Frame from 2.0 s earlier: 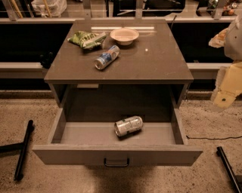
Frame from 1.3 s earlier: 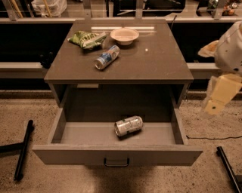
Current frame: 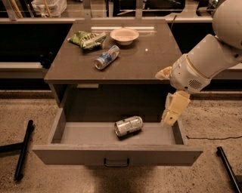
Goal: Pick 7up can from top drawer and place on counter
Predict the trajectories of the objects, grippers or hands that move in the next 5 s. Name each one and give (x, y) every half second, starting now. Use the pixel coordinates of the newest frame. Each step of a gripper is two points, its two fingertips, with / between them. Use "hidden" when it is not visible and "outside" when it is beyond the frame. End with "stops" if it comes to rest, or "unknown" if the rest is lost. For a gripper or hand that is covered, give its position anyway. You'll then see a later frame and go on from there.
robot gripper with yellow fingers: (156, 77)/(165, 126) (154, 84)/(166, 132) (149, 87)/(163, 135) (142, 91)/(155, 134) (145, 103)/(158, 142) (148, 112)/(161, 147) (148, 112)/(161, 147) (148, 115)/(157, 144) (148, 116)/(155, 142) (147, 113)/(156, 143) (143, 112)/(156, 144)

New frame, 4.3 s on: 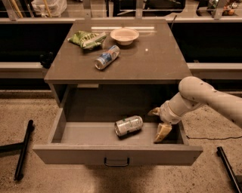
silver 7up can: (129, 126) (129, 126) (129, 126) (129, 126) (129, 126) (129, 126) (128, 126) (130, 126) (138, 122) (141, 118) (149, 110)
robot gripper with yellow fingers: (148, 114)/(155, 142) (145, 113)/(156, 144) (141, 111)/(156, 145) (137, 110)/(154, 146) (132, 109)/(150, 144) (128, 110)/(145, 143) (128, 116)/(140, 138) (130, 118)/(138, 134) (139, 114)/(146, 132) (143, 110)/(149, 128) (150, 101)/(158, 120)

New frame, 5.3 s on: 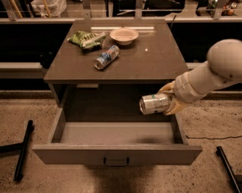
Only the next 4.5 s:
silver 7up can: (156, 104) (161, 93) (161, 85) (157, 77) (150, 66) (144, 60) (138, 55) (135, 54) (135, 59) (135, 61)
robot gripper with yellow fingers: (157, 94)/(166, 114) (162, 81)/(171, 104) (162, 73)/(170, 97) (159, 66)/(166, 89) (153, 56)/(159, 77) (147, 51)/(152, 73) (142, 47)/(145, 68) (140, 45)/(142, 66) (138, 47)/(141, 69) (141, 38)/(145, 74)

